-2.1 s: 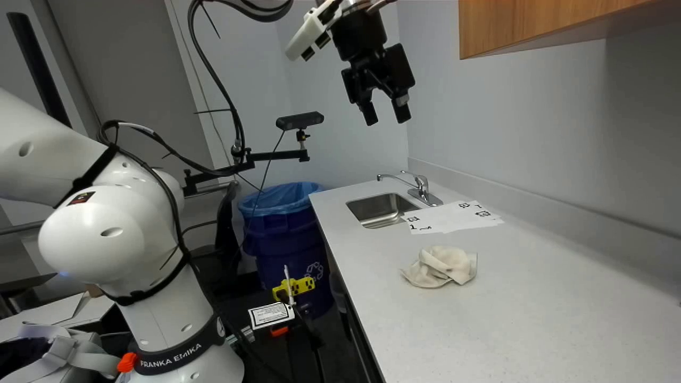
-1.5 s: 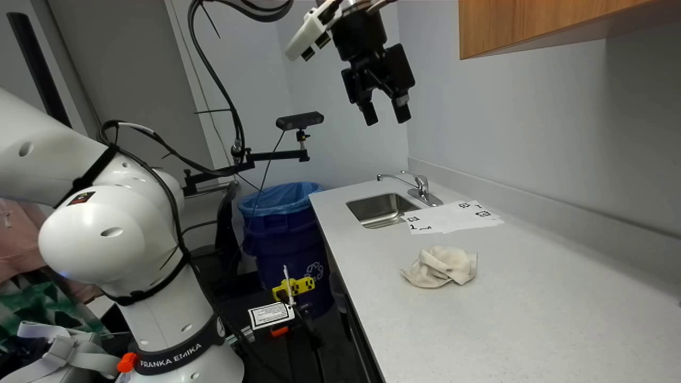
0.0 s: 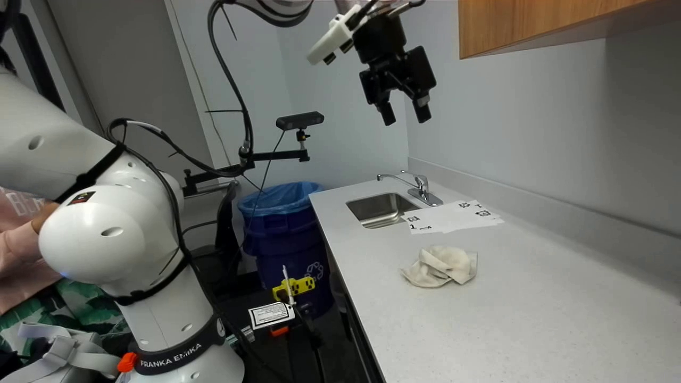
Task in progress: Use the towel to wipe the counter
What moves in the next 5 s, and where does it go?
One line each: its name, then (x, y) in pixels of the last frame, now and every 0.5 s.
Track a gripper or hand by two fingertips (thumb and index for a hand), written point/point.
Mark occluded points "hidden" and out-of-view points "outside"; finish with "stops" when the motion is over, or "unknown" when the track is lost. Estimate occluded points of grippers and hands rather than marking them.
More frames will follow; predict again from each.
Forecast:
human hand: (57, 202)/(72, 211) (51, 184)/(72, 185) (51, 173)/(72, 178) (57, 178)/(79, 185) outside outside outside outside outside outside outside
gripper: (425, 120)/(393, 124) (473, 138)/(436, 139) (474, 134)/(438, 136) (469, 149)/(433, 149) (448, 204)/(416, 196) (450, 240)/(420, 228) (447, 254)/(422, 241) (451, 252)/(426, 239) (450, 255)/(425, 241) (449, 270)/(424, 255) (456, 271)/(431, 257)

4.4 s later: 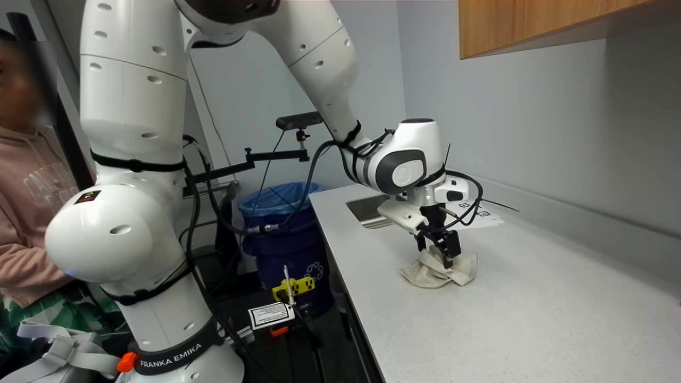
off-white towel: (441, 267) (444, 264) (447, 262) (469, 269) (491, 277) (509, 294) (500, 297) (473, 275) (444, 253) (448, 255) (478, 276)
human hand: outside outside outside outside (55, 253)/(79, 267) (73, 262)/(95, 274) (96, 267)/(114, 279) outside outside outside outside
gripper: (448, 266)/(423, 251) (455, 273)/(430, 258) (458, 266)/(441, 257) (460, 263)/(457, 262) (489, 268)/(486, 266) (522, 298)/(518, 296) (501, 302)/(498, 300) (478, 282)/(475, 280) (441, 255)/(439, 254) (449, 258)/(447, 257) (483, 278)/(480, 276)

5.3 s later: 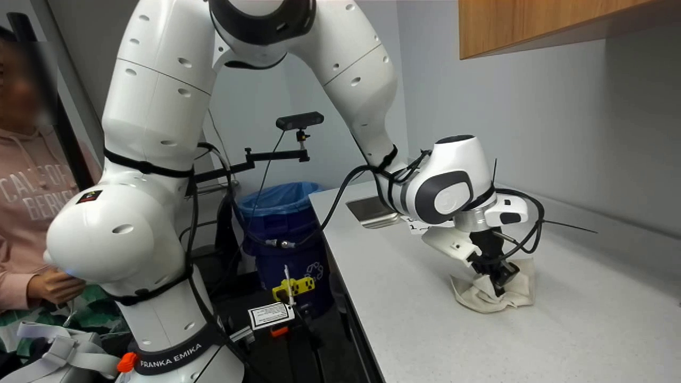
off-white towel: (495, 287) (491, 289) (471, 277) (445, 257) (453, 264) (466, 279) (489, 309) (479, 298) (452, 270) (411, 247) (424, 254)
gripper: (498, 293)/(495, 291) (506, 312)/(503, 309) (472, 281)/(470, 279) (436, 254)/(434, 253) (441, 256)/(438, 255) (476, 286)/(473, 284) (501, 322)/(498, 319) (484, 305)/(481, 303) (452, 274)/(449, 273) (410, 250)/(408, 249) (425, 257)/(422, 256)

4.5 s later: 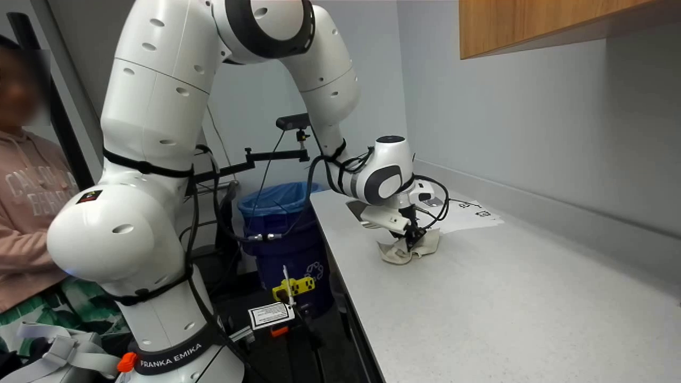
off-white towel: (409, 246) (426, 257) (470, 290) (462, 279) (454, 268) (447, 261) (444, 262) stops
human hand: outside outside (52, 262)/(77, 270) (59, 243)/(83, 249) (65, 223)/(89, 227) (65, 206)/(90, 208) (54, 193)/(81, 194) (43, 180)/(73, 180) (19, 168)/(48, 169) (5, 159)/(27, 162) outside
gripper: (409, 250)/(407, 249) (428, 258)/(425, 257) (474, 291)/(471, 290) (494, 312)/(491, 309) (470, 279)/(468, 277) (448, 252)/(439, 246) (453, 249)/(431, 235) (443, 238)/(421, 223) (433, 222)/(410, 208) (416, 208)/(393, 195) (414, 203)/(390, 193)

